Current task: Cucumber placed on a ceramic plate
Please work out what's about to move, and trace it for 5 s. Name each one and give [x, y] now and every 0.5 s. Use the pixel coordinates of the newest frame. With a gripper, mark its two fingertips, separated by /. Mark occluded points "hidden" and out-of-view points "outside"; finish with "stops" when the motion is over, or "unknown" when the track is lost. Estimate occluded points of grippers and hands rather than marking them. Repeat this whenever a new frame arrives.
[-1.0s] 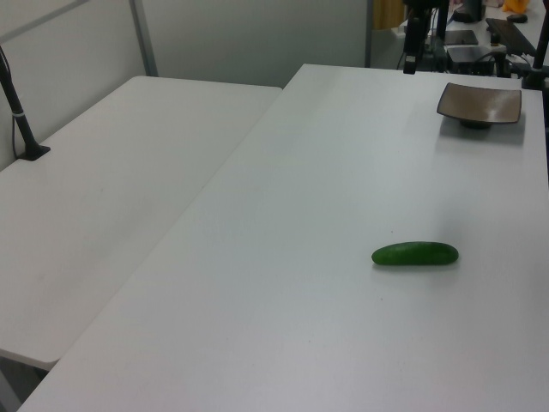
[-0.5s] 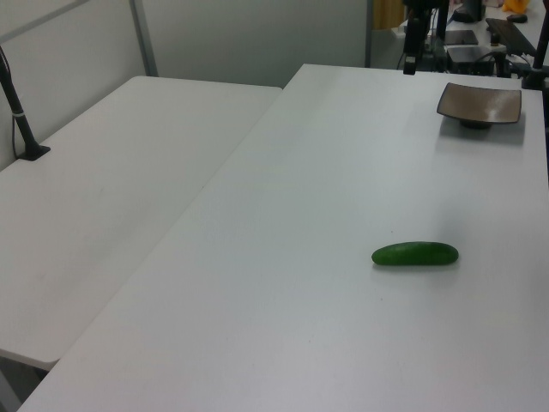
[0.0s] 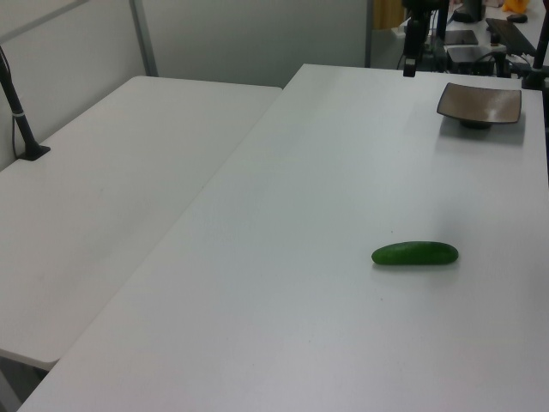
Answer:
green cucumber: [415, 254] [415, 254] [415, 254] [415, 254] [415, 254] [415, 254] [415, 254] [415, 255] [414, 246] [424, 189] [439, 117]
gripper: [414, 63]/[407, 77] [408, 90]/[405, 107] [414, 127]/[416, 146] [408, 177]/[415, 200] [413, 214]/[421, 239] [414, 235]/[422, 262] [414, 239]/[422, 267] [415, 250]/[420, 267] [414, 249]/[418, 263] [424, 187]/[426, 200] [443, 107]/[445, 116]

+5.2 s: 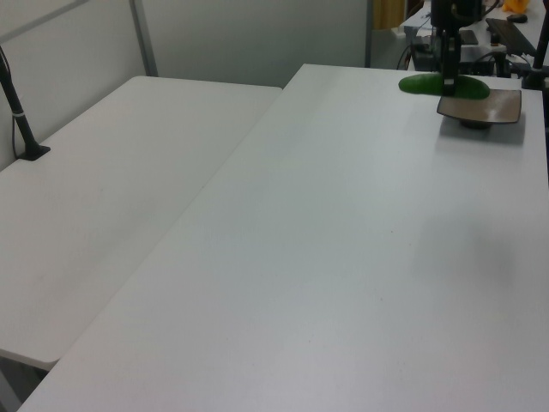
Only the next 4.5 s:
green cucumber: [444, 86] [452, 63] [455, 65] [462, 92] [469, 101] [473, 104] stops
gripper: [446, 88]/[446, 96] [455, 62]/[455, 68] [457, 64]/[456, 71] [466, 91]/[464, 98] [475, 98]/[473, 105] [477, 81]/[473, 97] [473, 28]/[465, 41] [459, 13]/[447, 24] [438, 29]/[429, 41] [425, 47]/[418, 60]

